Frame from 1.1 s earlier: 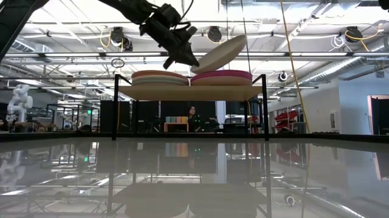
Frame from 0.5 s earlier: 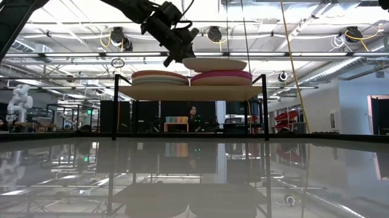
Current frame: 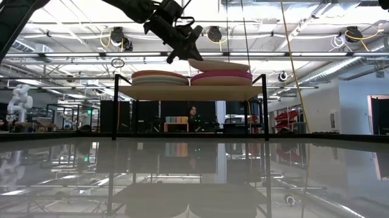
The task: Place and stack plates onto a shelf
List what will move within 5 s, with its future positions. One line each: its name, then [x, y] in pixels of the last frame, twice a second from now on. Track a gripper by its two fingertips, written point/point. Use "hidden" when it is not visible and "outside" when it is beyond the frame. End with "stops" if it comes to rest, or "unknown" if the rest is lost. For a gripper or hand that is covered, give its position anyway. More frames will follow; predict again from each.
robot's left gripper: [201, 61]/[202, 60] [201, 68]/[202, 67] [201, 68]/[202, 67] [194, 38]/[198, 34] outside outside outside [95, 6]/[95, 6] [99, 35]/[99, 35] [99, 52]/[99, 51] [99, 58]/[99, 58]
robot's right gripper: outside outside outside outside outside outside outside [300, 20]/[300, 20] [298, 44]/[298, 44] [301, 63]/[301, 63] [302, 70]/[302, 70]

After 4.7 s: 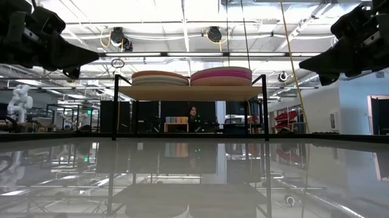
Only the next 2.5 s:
robot's left gripper: [99, 57]/[99, 57] [101, 54]/[101, 54] [102, 42]/[102, 42] stops

